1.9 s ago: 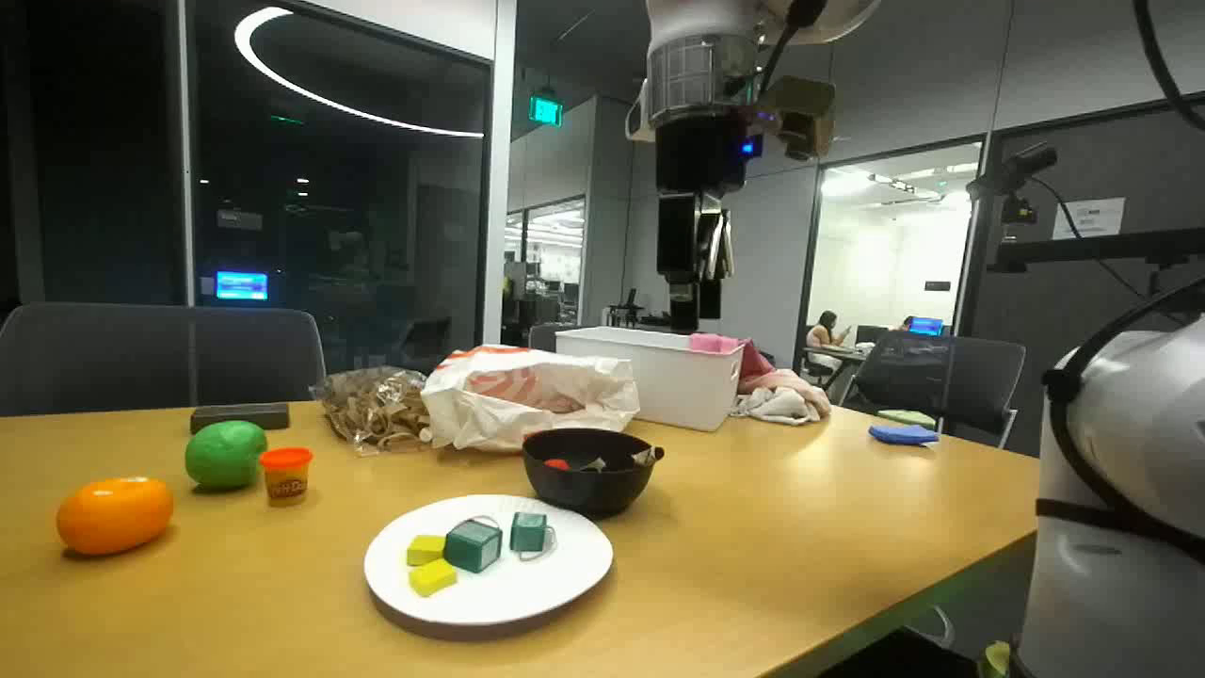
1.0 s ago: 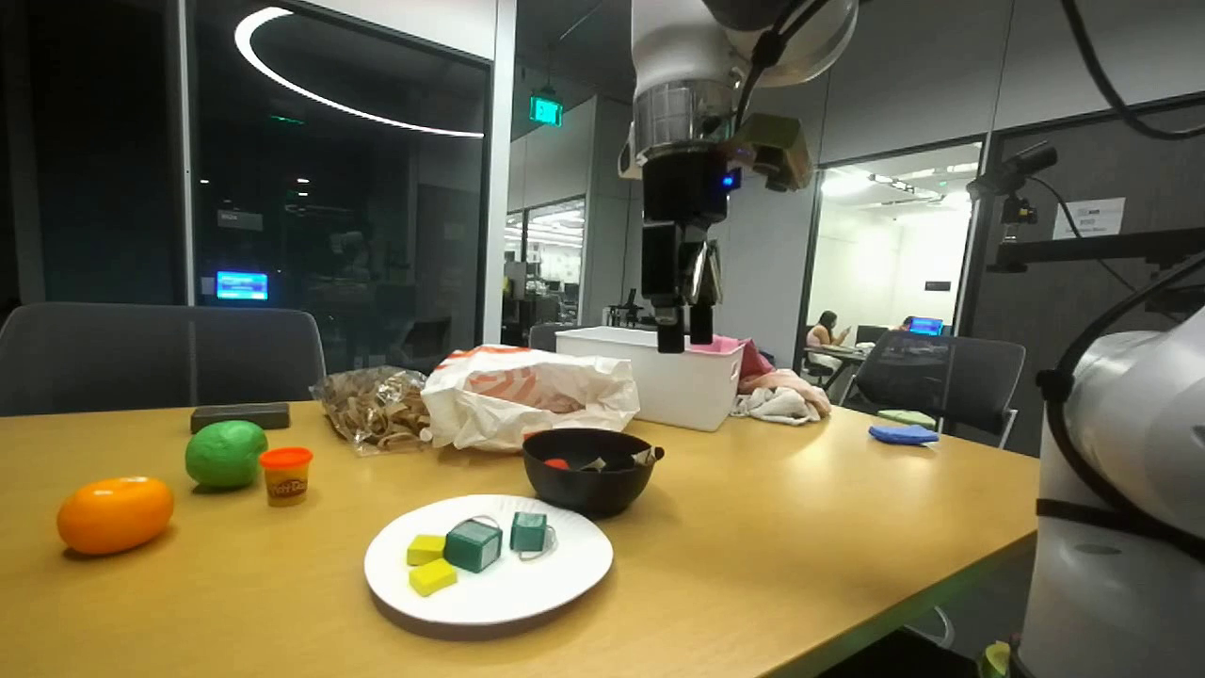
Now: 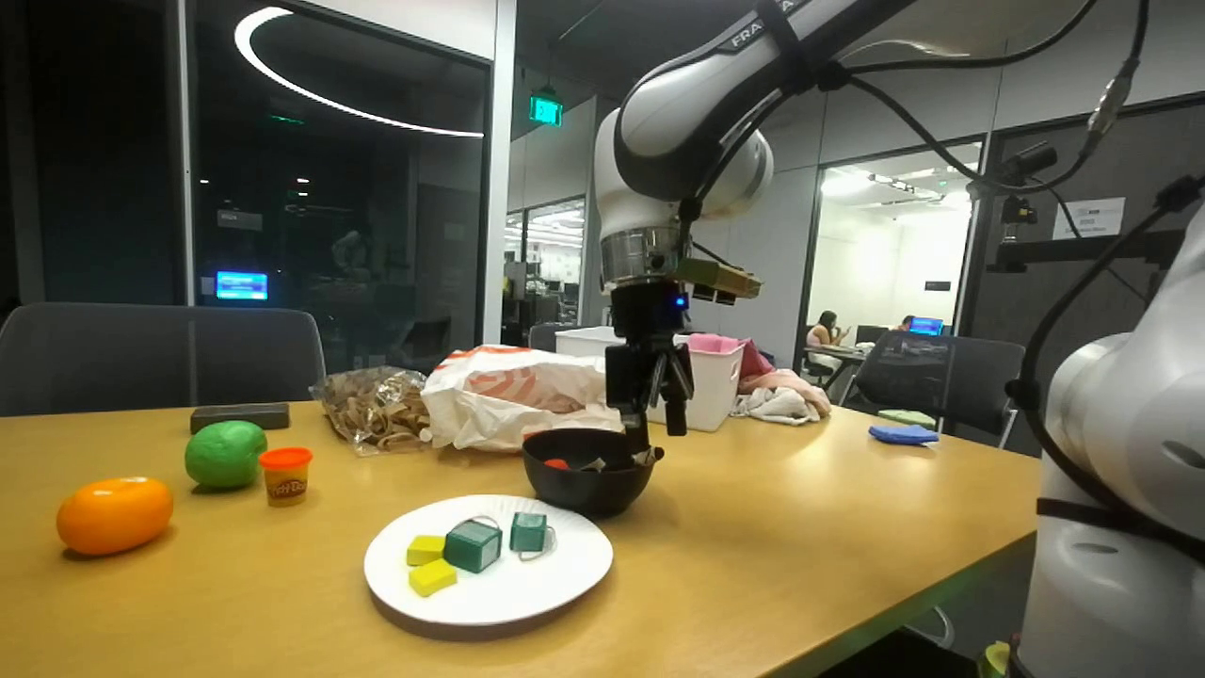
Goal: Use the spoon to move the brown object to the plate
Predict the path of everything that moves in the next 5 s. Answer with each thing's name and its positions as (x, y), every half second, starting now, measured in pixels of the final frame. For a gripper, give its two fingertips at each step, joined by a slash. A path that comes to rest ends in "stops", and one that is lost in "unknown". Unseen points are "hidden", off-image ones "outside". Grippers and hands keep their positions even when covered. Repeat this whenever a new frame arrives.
gripper: (676, 435)/(641, 450) (668, 444)/(634, 459) (660, 441)/(625, 456) (661, 447)/(626, 463) (662, 447)/(625, 461) (665, 466)/(637, 477) (653, 474)/(647, 477) (655, 464)/(651, 466) (674, 441)/(671, 444) (677, 447)/(675, 451) (659, 457)/(656, 460)

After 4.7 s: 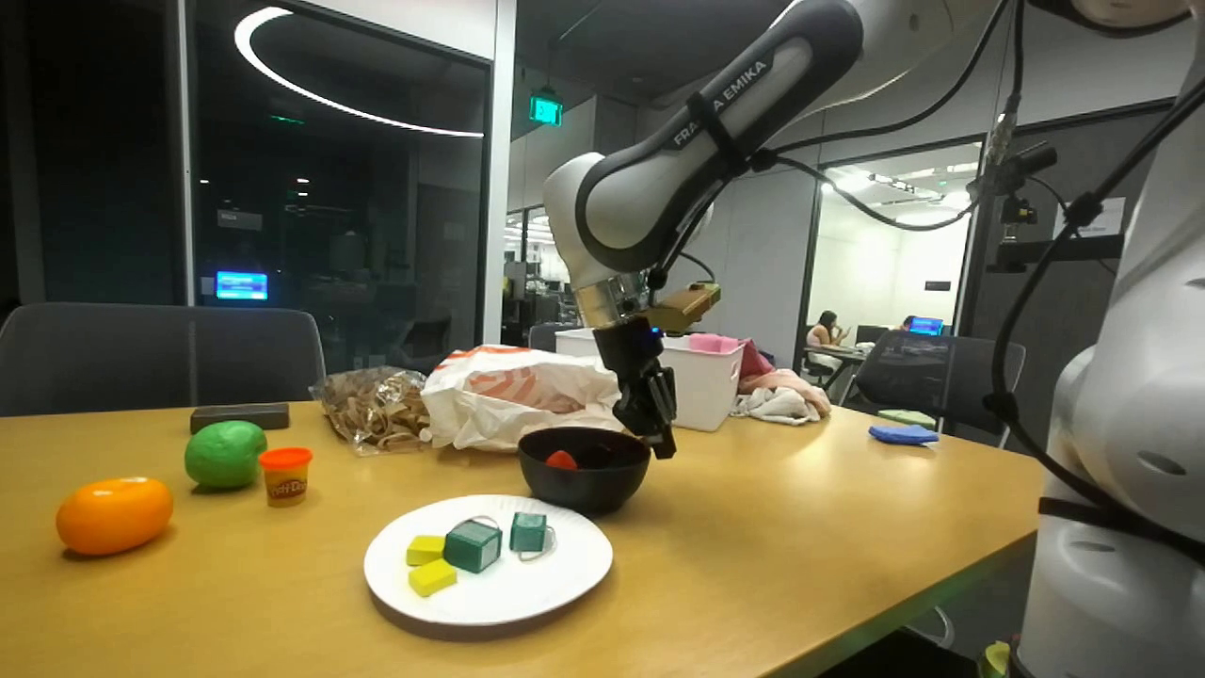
black spoon: (610, 465) (597, 467) (583, 468) (574, 461) (570, 451) (568, 444) (569, 433) (578, 419) (589, 438) (591, 449) (591, 452)
black bowl: (584, 469) (575, 469) (566, 469) (559, 469) stops
red toy piece: (561, 463) (549, 466) (538, 468) (528, 467) stops
gripper: (668, 451)/(666, 455) (657, 460)/(654, 462) (645, 466)/(642, 467) (629, 462)/(626, 462) (635, 440)/(631, 438) (633, 446)/(630, 445) (627, 425)/(624, 424) (635, 421)/(633, 422) (642, 437)/(640, 439) (645, 446)/(643, 447) (646, 450)/(644, 450)

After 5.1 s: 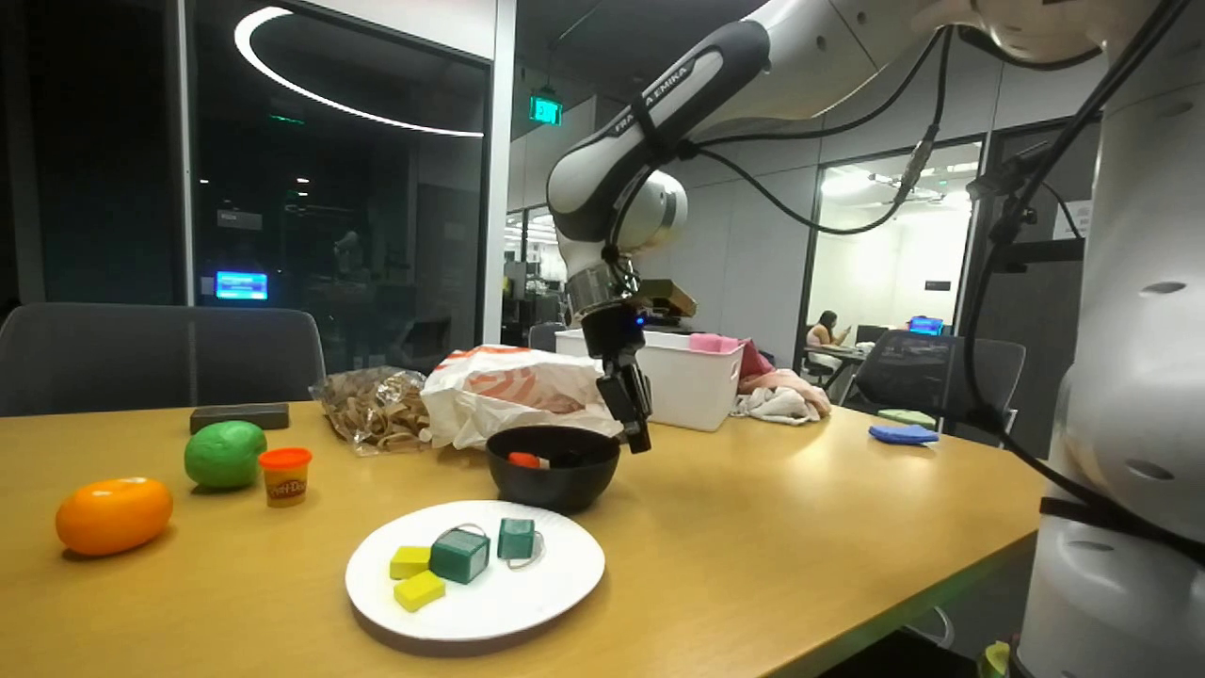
black spoon: (591, 452) (566, 455) (551, 454) (548, 449) (542, 441) (535, 432) (533, 420) (543, 414) (561, 434) (590, 489) (605, 502)
brown rubber band: (542, 463) (522, 462) (510, 459) (506, 458) (497, 456) (483, 452) (474, 439) (486, 432) (509, 459) (540, 522) (556, 536)
black bowl: (552, 467) (539, 466) (530, 465) (520, 466) stops
red toy piece: (527, 463) (504, 461) (491, 458) stops
gripper: (645, 451)/(643, 451) (625, 457)/(623, 458) (603, 453)/(601, 453) (614, 444)/(612, 443) (614, 442)/(612, 440) (606, 437)/(605, 433) (600, 426)/(600, 421) (615, 409)/(615, 404) (644, 435)/(644, 430) (674, 479)/(674, 474) (683, 503)/(682, 502)

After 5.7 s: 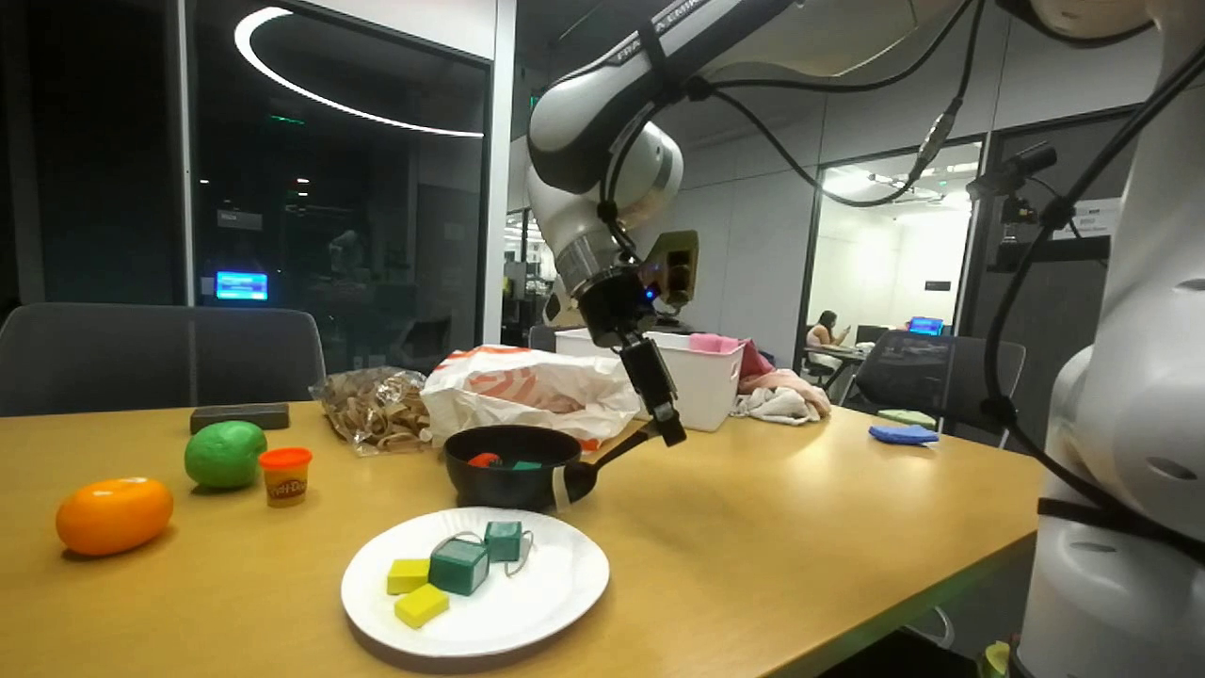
black spoon: (608, 460) (638, 474) (608, 486) (598, 481) (567, 431) (569, 426) (559, 417) (551, 405) (547, 422) (541, 452) (540, 461)
brown rubber band: (561, 486) (598, 508) (557, 527) (556, 522) (516, 478) (526, 515) stops
gripper: (679, 443)/(679, 443) (709, 440)/(712, 441) (671, 454)/(675, 456) (648, 440)/(652, 443) (613, 401)/(617, 405) (618, 384)/(622, 388) (612, 381)/(616, 385) (609, 387)/(611, 392) (605, 411)/(605, 416) (604, 426)/(602, 442) (589, 400)/(574, 434)

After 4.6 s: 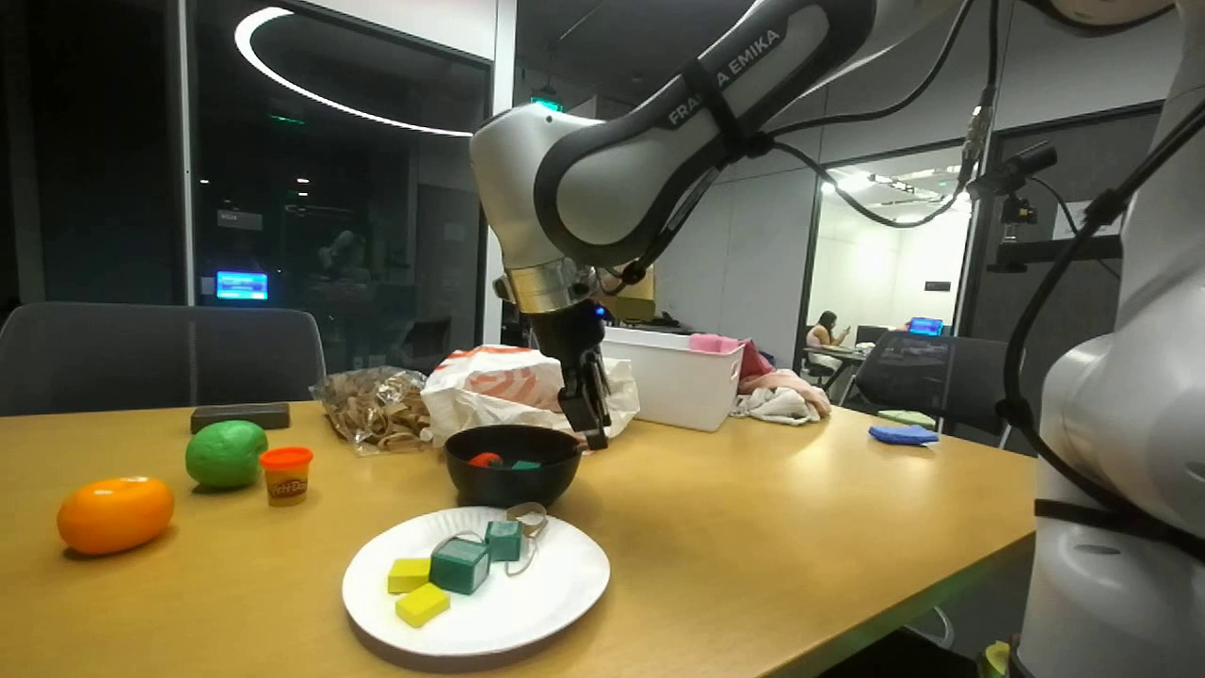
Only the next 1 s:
gripper: (602, 424)/(599, 444) (586, 393)/(568, 427) (587, 390)/(560, 415)

